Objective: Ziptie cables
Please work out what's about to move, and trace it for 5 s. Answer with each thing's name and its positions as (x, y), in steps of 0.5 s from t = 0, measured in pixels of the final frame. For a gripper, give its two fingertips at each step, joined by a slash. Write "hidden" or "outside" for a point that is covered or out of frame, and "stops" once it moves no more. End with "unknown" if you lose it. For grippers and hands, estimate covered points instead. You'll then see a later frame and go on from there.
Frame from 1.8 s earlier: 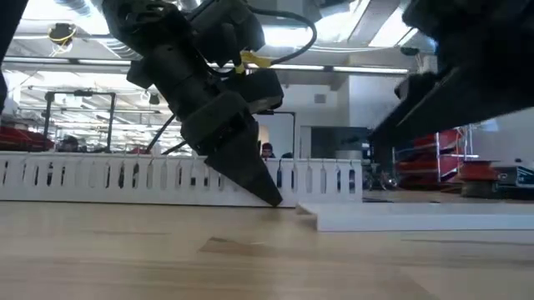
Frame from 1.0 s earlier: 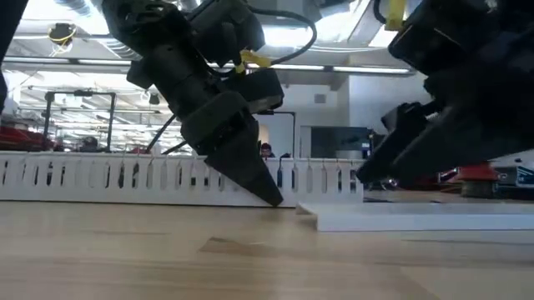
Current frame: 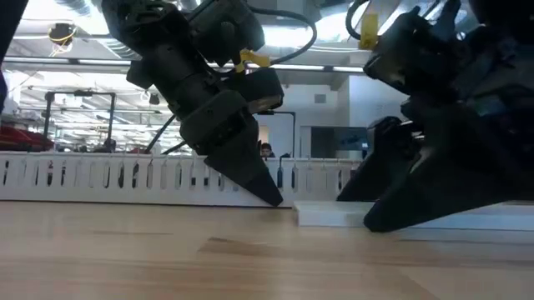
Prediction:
long white duct cover: (419, 215) (423, 186) (428, 157) (430, 144) (430, 155) (430, 167) (429, 171) (429, 173) (429, 174) (428, 158) (425, 158)
right gripper: (369, 226)/(339, 203) (366, 188)/(346, 169) (364, 150)/(353, 136) (364, 132)/(358, 121) (368, 142)/(359, 134) (373, 153)/(361, 147) (385, 161)/(366, 155) (398, 169)/(372, 162) (397, 179)/(373, 165) (387, 163)/(373, 150) (385, 164)/(375, 148)

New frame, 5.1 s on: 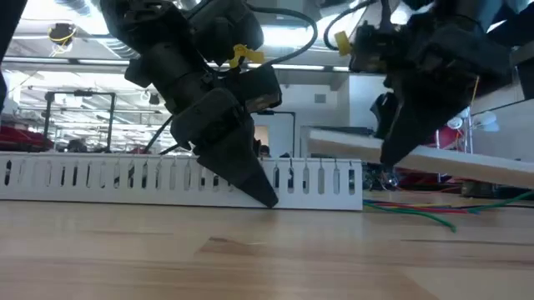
long white duct cover: (425, 158) (423, 158) (422, 160) (423, 167) (422, 173) (418, 173) (418, 173) (421, 172) (424, 173) (422, 180) (422, 181)
bundle of coloured wires: (432, 208) (432, 208) (432, 208) (434, 208) (435, 208) (439, 209) stops
right gripper: (385, 165)/(375, 148) (381, 170)/(371, 154) (378, 175)/(368, 160) (380, 181)/(369, 166) (379, 186)/(367, 171) (372, 187)/(359, 171) (374, 187)/(360, 171) (370, 177)/(355, 165) (371, 170)/(353, 160) (391, 175)/(366, 165) (391, 178)/(366, 166)

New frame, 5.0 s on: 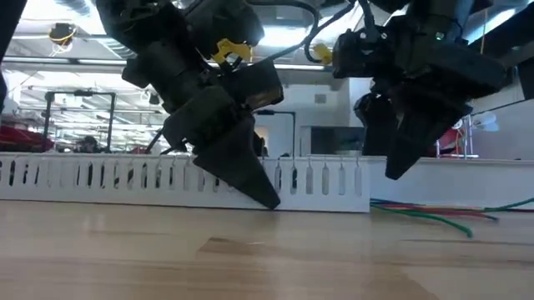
white slotted cable duct: (186, 182) (186, 182) (189, 176) (192, 171) (192, 171) (191, 171) (190, 169) (189, 171) (187, 176) stops
long white duct cover: (422, 181) (422, 180) (415, 169) (407, 158) (403, 155) (403, 160) (405, 168) (408, 174) (410, 179) stops
black zip tie: (181, 108) (181, 108) (186, 106) (191, 103) (193, 104) (193, 104) (193, 101) (189, 102) (182, 105) stops
black zip tie: (205, 133) (205, 133) (212, 131) (218, 128) (220, 130) (219, 130) (219, 127) (216, 127) (211, 129) stops
left gripper: (275, 207)/(270, 193) (275, 207)/(270, 193) (283, 199)/(275, 189) (291, 191)/(281, 184) (291, 192)/(280, 185) (289, 195)/(278, 186) (291, 195)/(280, 185) (290, 195)/(280, 186) (285, 198)/(278, 188) stops
right gripper: (391, 178)/(366, 166) (384, 176)/(380, 168) (378, 161)/(374, 154) (372, 147)/(369, 139) (362, 145)/(361, 135) (360, 154)/(354, 141) (372, 165)/(354, 152) (386, 159)/(364, 155) (399, 146)/(379, 138) (377, 162)/(364, 155) (372, 176)/(356, 165)

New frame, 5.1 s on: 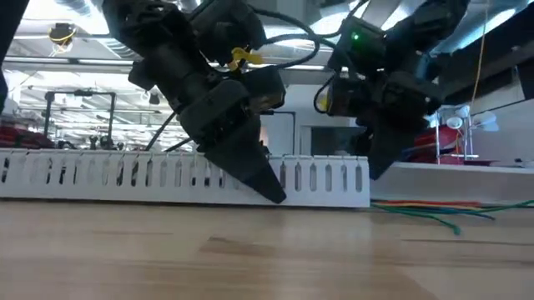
long white duct cover: (410, 181) (410, 180) (410, 187) (410, 198) stops
left gripper: (282, 200)/(276, 189) (282, 200)/(276, 189) (282, 200)/(276, 189) (282, 200)/(276, 189) (282, 200)/(276, 189) (282, 200)/(276, 189) (282, 200)/(276, 189) (282, 200)/(276, 189) (285, 198)/(278, 186) (286, 165)/(274, 161) (290, 130)/(276, 124)
right gripper: (373, 178)/(355, 166) (374, 183)/(349, 168) (379, 181)/(355, 167) (385, 175)/(371, 165) (381, 180)/(371, 172) (375, 188)/(367, 181) (370, 192)/(365, 183) (383, 200)/(375, 193) (379, 199)/(374, 192) stops

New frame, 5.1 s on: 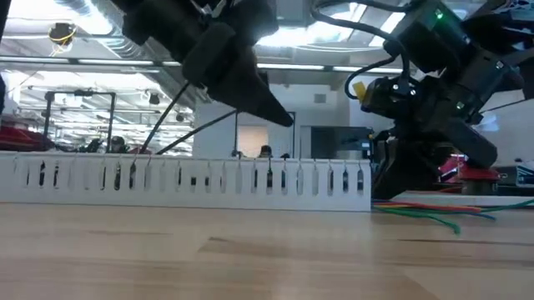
long white duct cover: (410, 199) (408, 186) (405, 157) (401, 136) (399, 117) (397, 98) (394, 94) (389, 100) (385, 105) (386, 102) (389, 96)
left gripper: (290, 123)/(277, 117) (289, 110)/(284, 110) (282, 90)/(277, 92) (283, 80)/(275, 82) (286, 73)/(277, 72) (290, 66)/(278, 61) (297, 63)/(270, 60) (306, 62)/(256, 66) (315, 61)/(242, 72) (317, 58)/(241, 72) (318, 55)/(242, 69)
right gripper: (375, 199)/(372, 193) (371, 182)/(370, 175) (366, 143)/(370, 130) (369, 114)/(375, 95) (365, 86)/(375, 79) (360, 57)/(374, 62) (348, 52)/(362, 54) (331, 61)/(343, 50) (313, 71)/(323, 46) (311, 75)/(323, 45) (313, 79)/(326, 44)

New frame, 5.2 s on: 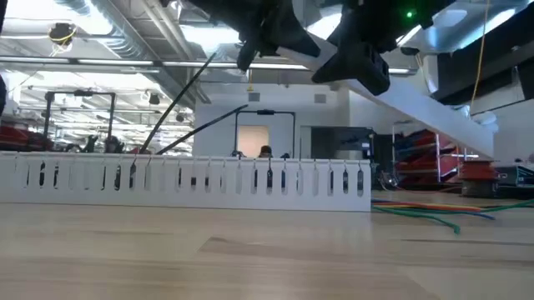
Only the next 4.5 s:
long white duct cover: (390, 93) (389, 91) (392, 78) (386, 80) (379, 90) (405, 116) (417, 134) (415, 110) (421, 96) (429, 100)
left gripper: (318, 54)/(243, 68) (318, 54)/(243, 68) (324, 45)/(244, 69) (309, 35)/(238, 56) (279, 40)/(223, 47) (277, 65)/(227, 60) (297, 92)/(268, 91) (299, 115)/(288, 115) (289, 112)/(282, 110) (281, 132)/(272, 128)
right gripper: (314, 80)/(328, 44) (314, 81)/(328, 44) (320, 78)/(326, 34) (316, 79)/(324, 36) (312, 87)/(317, 55) (349, 124)/(338, 114) (364, 151)/(346, 146) (357, 148)/(339, 143) (369, 153)/(353, 142) (393, 154)/(373, 154)

